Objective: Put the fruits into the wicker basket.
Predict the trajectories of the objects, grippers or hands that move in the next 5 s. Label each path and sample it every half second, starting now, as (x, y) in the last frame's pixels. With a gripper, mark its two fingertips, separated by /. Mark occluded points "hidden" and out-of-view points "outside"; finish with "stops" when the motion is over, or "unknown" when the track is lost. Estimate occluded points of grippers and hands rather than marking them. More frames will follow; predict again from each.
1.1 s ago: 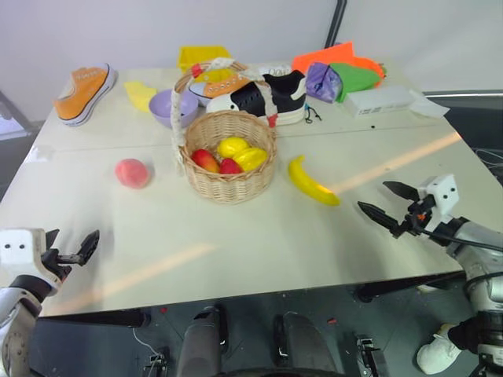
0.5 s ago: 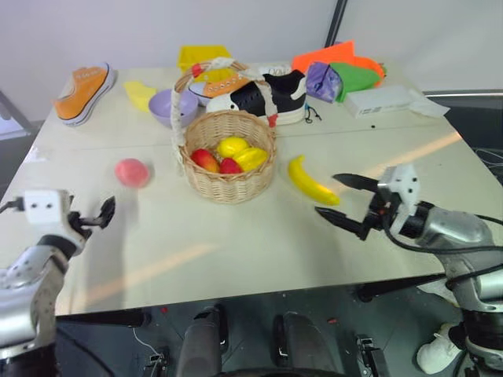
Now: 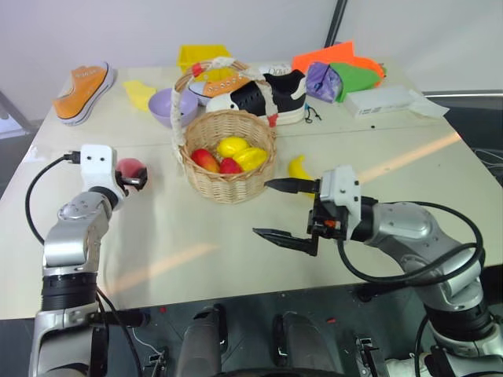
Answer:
pink peach: (132, 173) (128, 172) (186, 131) (231, 142) (224, 145) (222, 145) (217, 146) (217, 146) (226, 145) (270, 135) (367, 127)
yellow banana: (310, 184) (310, 184) (310, 184) (310, 184) (312, 182) (314, 169) (224, 137) (248, 146) (258, 145) (302, 138) (399, 136)
wicker basket: (228, 145) (228, 145) (228, 145) (228, 145) (228, 145) (228, 145) (228, 145) (228, 145) (236, 142) (280, 131) (379, 125)
left gripper: (110, 170)/(145, 168) (112, 170)/(145, 170) (174, 115)/(205, 141) (215, 123)/(239, 142) (228, 159)/(250, 191) (197, 162)/(222, 192) (174, 157)/(200, 185) (173, 154)/(202, 183) (182, 149)/(211, 177) (188, 148)/(216, 175) (194, 145)/(221, 173)
right gripper: (264, 184)/(252, 229) (264, 181)/(251, 227) (272, 170)/(259, 214) (303, 163)/(283, 195) (314, 175)/(299, 187) (320, 168)/(308, 180) (233, 132)/(222, 147) (258, 123)/(242, 159) (275, 114)/(264, 134) (320, 101)/(317, 113) (422, 110)/(418, 125)

